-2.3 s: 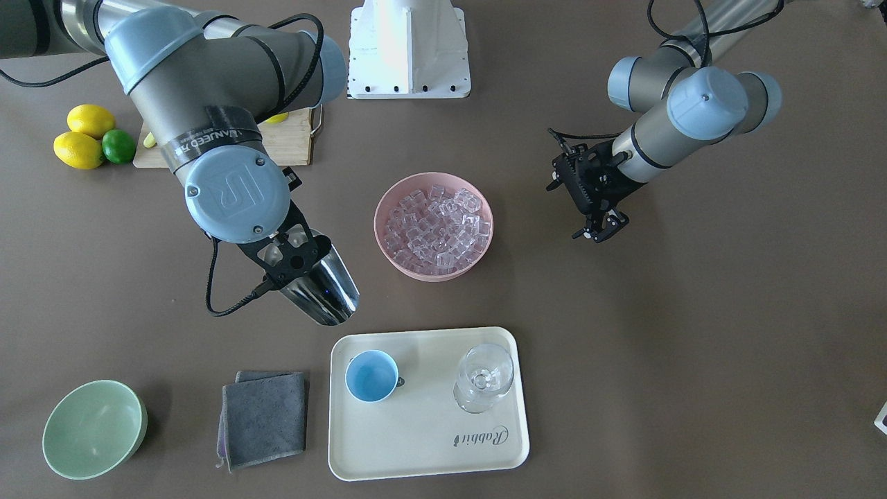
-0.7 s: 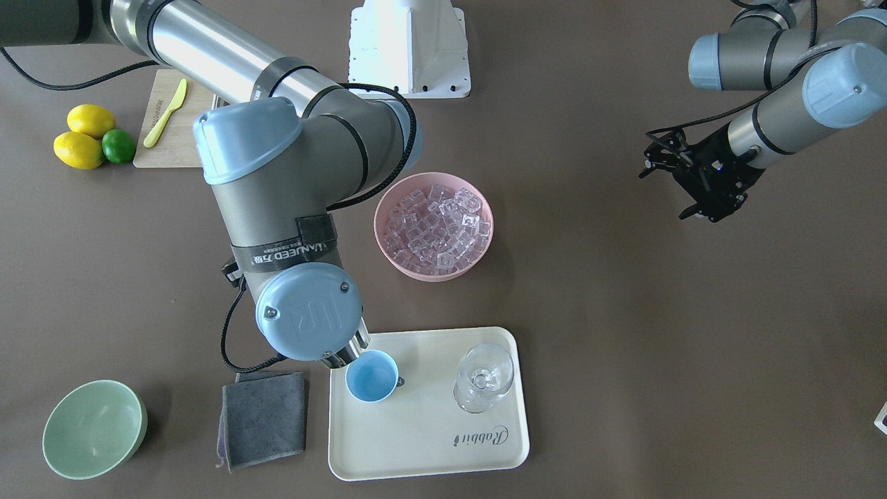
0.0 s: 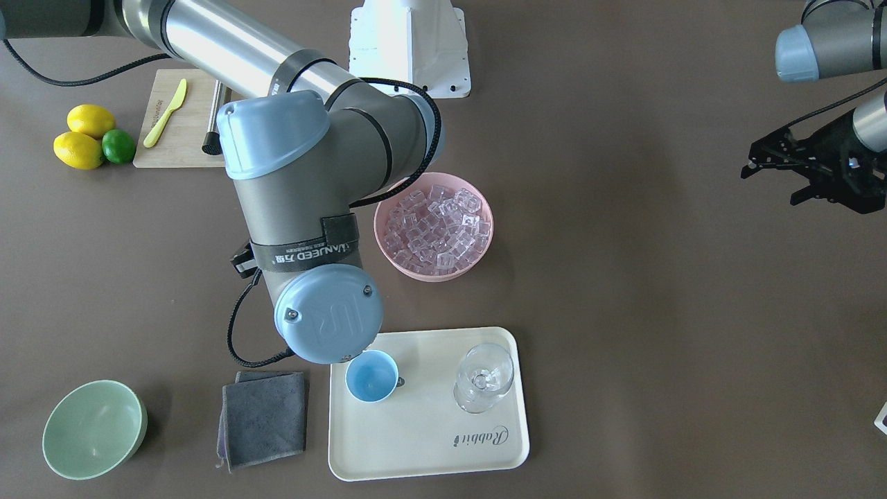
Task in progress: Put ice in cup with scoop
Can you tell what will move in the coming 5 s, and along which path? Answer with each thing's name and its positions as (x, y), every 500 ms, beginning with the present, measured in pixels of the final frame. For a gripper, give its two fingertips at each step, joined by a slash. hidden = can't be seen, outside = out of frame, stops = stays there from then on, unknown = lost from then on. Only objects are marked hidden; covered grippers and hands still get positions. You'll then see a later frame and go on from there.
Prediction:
metal scoop: hidden hidden hidden hidden (146, 255) (130, 252) (107, 248) (88, 244) (131, 239) (175, 233) (203, 231)
robot's left gripper: (785, 198)/(740, 173) (866, 177)/(817, 164) outside/(875, 164) outside outside outside stops
robot's right gripper: (287, 219)/(274, 227) (285, 215)/(271, 222) (285, 214)/(272, 221) (234, 211)/(220, 220) (131, 188)/(117, 197) (83, 187)/(68, 195) (90, 175)/(74, 179) (121, 171)/(107, 172) (173, 187)/(162, 188) (217, 183)/(207, 184) (226, 178)/(216, 178)

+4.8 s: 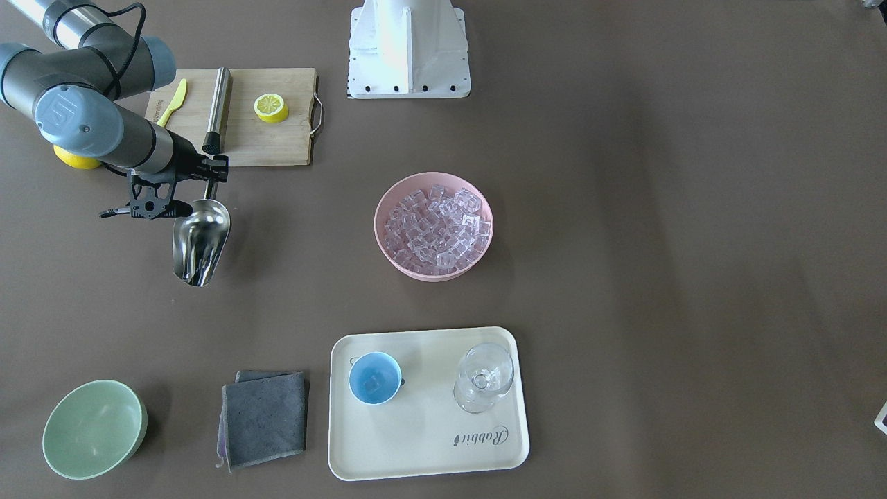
robot's right gripper: (225, 177)/(215, 178) (229, 178)/(219, 179) (231, 180)/(218, 180) (241, 179)/(200, 180) (222, 189)/(177, 189) (152, 207)/(100, 210) (34, 209)/outside outside outside outside outside

